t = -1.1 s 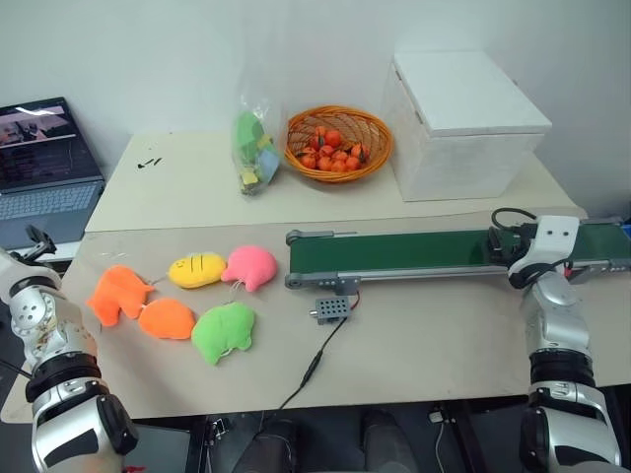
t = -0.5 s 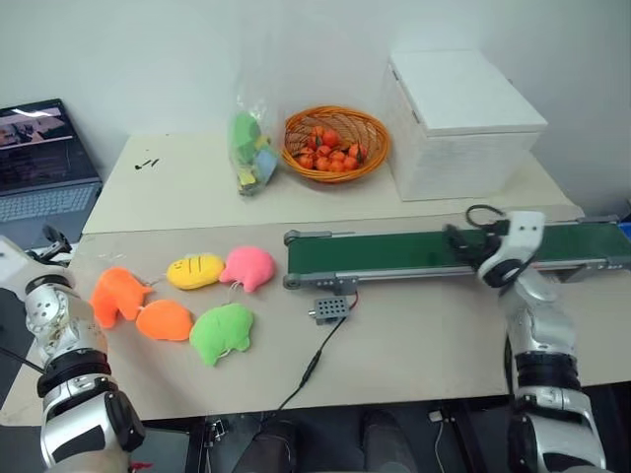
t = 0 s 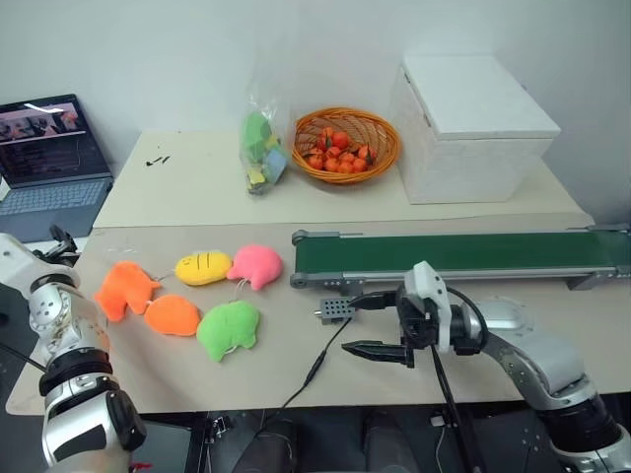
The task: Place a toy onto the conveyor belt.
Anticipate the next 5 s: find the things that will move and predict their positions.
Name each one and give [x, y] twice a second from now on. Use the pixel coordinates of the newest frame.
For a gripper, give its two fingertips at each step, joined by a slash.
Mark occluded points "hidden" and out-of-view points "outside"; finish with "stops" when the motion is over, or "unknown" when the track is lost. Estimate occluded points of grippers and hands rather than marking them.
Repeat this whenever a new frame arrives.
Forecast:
orange fish plush toy: [126, 289] [125, 291] [130, 287] [126, 288] [140, 278] [148, 269] [131, 266] [171, 206] [290, 207] [319, 246] [345, 242]
left gripper: [52, 227]/[61, 246] [86, 289]/[89, 305] [82, 299]/[94, 325] [79, 280]/[87, 307] [108, 274]/[114, 289] [129, 270]/[133, 275] [114, 272]/[119, 277] [160, 213]/[163, 220] [281, 216]/[281, 224] [294, 251]/[298, 258] [283, 244]/[288, 259]
right gripper: [341, 346]/[348, 304] [341, 336]/[351, 294] [347, 325]/[361, 287] [347, 320]/[362, 282] [348, 314]/[364, 275] [349, 307]/[365, 269] [348, 303]/[365, 265] [348, 302]/[365, 267] [354, 299]/[374, 267] [368, 295]/[391, 265] [370, 293]/[393, 263]

